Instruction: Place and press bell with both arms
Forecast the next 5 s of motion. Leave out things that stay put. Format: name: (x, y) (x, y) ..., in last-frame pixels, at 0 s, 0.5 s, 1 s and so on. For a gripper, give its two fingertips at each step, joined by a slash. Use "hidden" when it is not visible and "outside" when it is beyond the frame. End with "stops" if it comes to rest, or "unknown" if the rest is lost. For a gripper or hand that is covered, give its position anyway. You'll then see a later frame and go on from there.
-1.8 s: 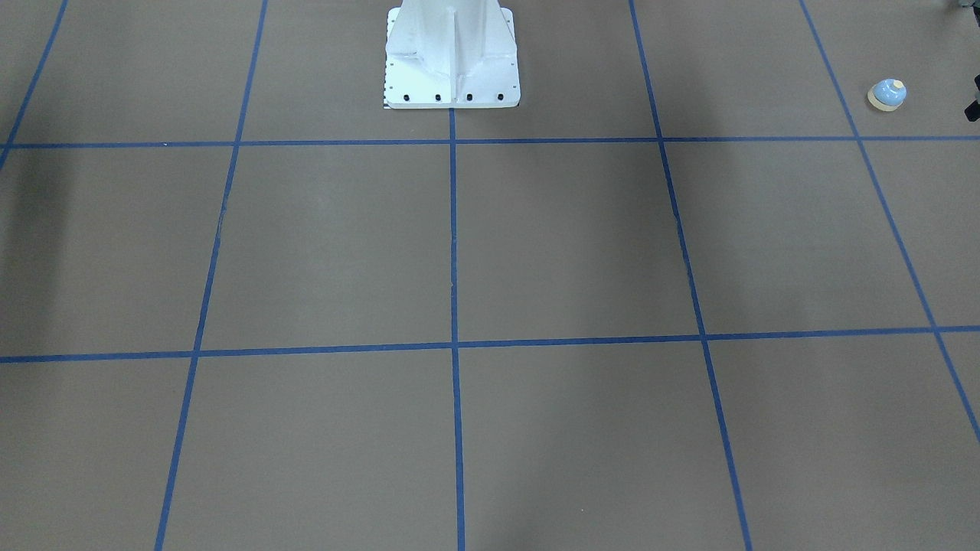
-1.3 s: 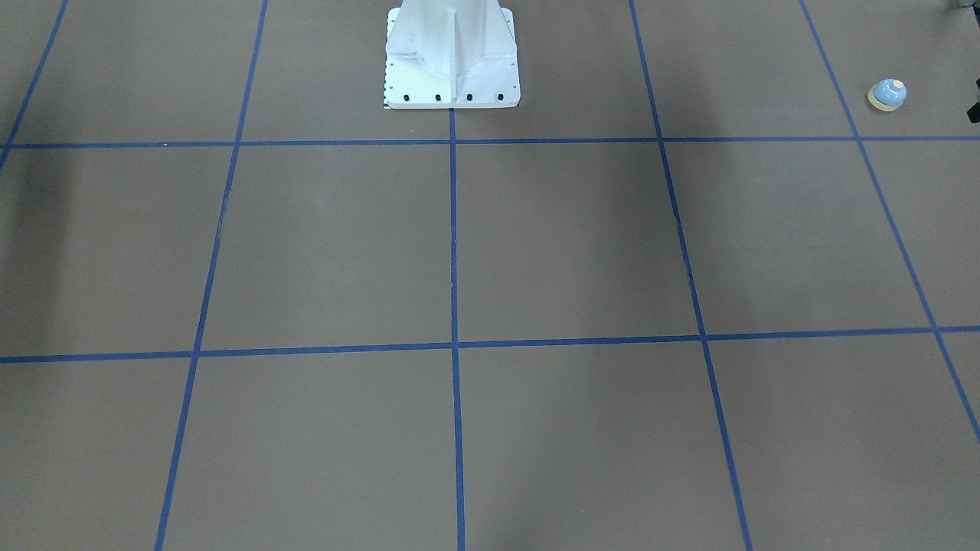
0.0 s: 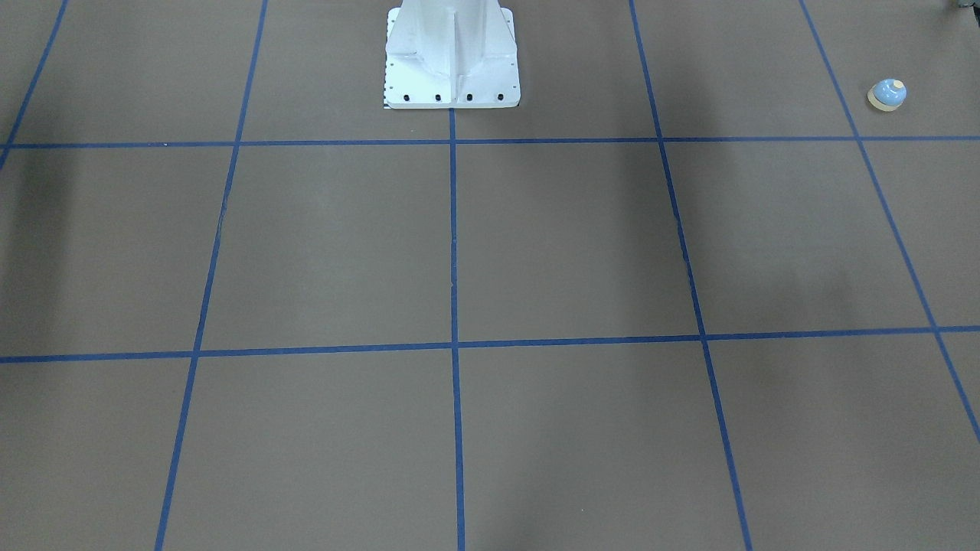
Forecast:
robot's left gripper: outside outside outside/(974, 131) outside/(939, 92) (940, 89)/(901, 92) (926, 89)/(886, 91) (922, 97)/(881, 99) (918, 100)/(877, 101) (910, 96)/(870, 96) stops

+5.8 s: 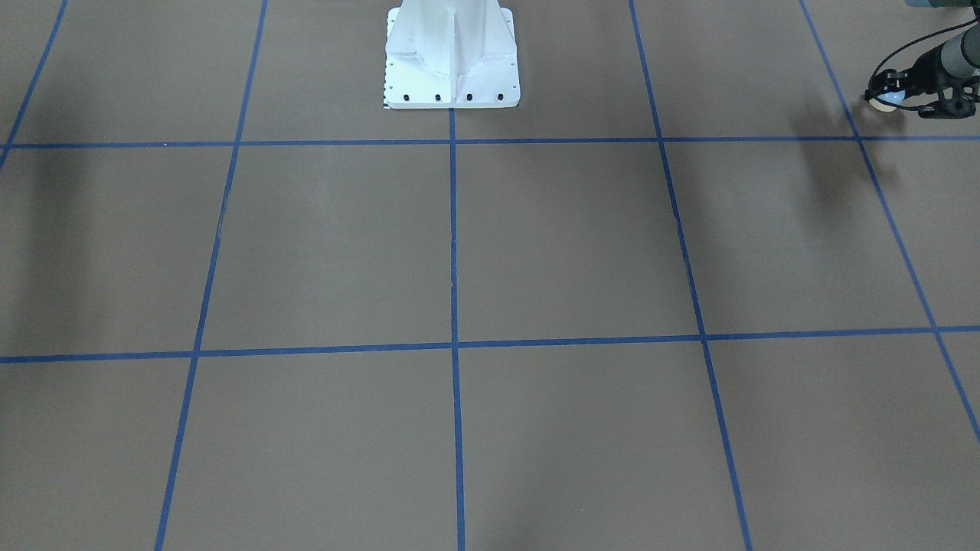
small blue bell: (887, 95) (875, 93) (859, 103) (835, 139) (809, 159) (755, 187) (674, 209) (603, 223) hidden hidden hidden
robot's left gripper: (897, 96)/(868, 95) (887, 90)/(859, 87) (868, 101)/(841, 95) (843, 139)/(817, 134) (821, 159)/(791, 154) (774, 186)/(739, 182) (683, 203)/(643, 200) (602, 224)/(560, 225) (521, 263)/(482, 266) (490, 272)/(453, 279) (474, 263)/(437, 270)

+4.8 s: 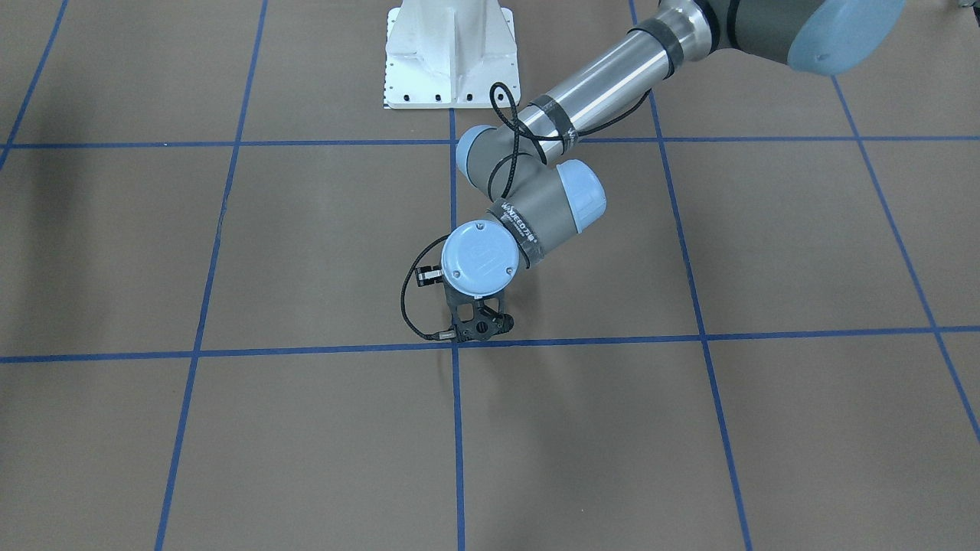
robot's left gripper: (479, 267)/(442, 274) (469, 259)/(433, 267) (468, 256)/(432, 263) (469, 256)/(433, 263) (471, 257)/(435, 265) (478, 257)/(428, 269) (493, 243)/(438, 254) (614, 213)/(560, 215) (704, 196)/(651, 195) (737, 189)/(685, 188) (758, 185)/(705, 184)
robot's right gripper: outside outside outside outside outside outside outside (107, 224)/(46, 240) (355, 228)/(307, 230) (430, 240)/(410, 240) (452, 250)/(452, 250)

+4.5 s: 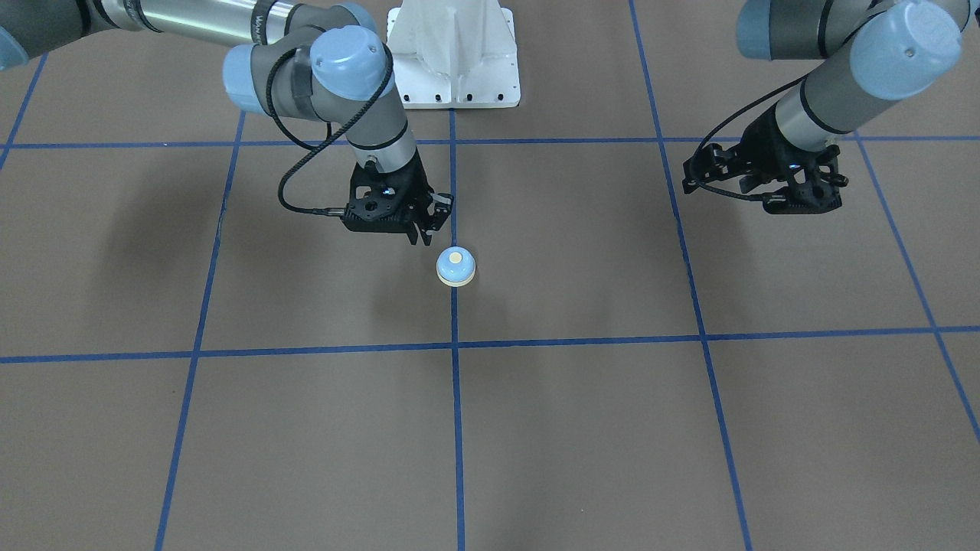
robot's left gripper: (738, 188)/(686, 188) (759, 185)/(705, 184) (760, 185)/(707, 184) (761, 185)/(708, 185) (765, 186)/(711, 184) (836, 183)/(781, 176) (963, 170)/(902, 157) outside/(952, 151) outside/(962, 156) outside/(964, 156) outside/(975, 149)
robot's right gripper: (431, 241)/(413, 240) (453, 250)/(453, 250) (453, 252)/(453, 252) (459, 249)/(459, 249) (352, 244)/(352, 244) (120, 246)/(120, 246) outside outside outside outside outside

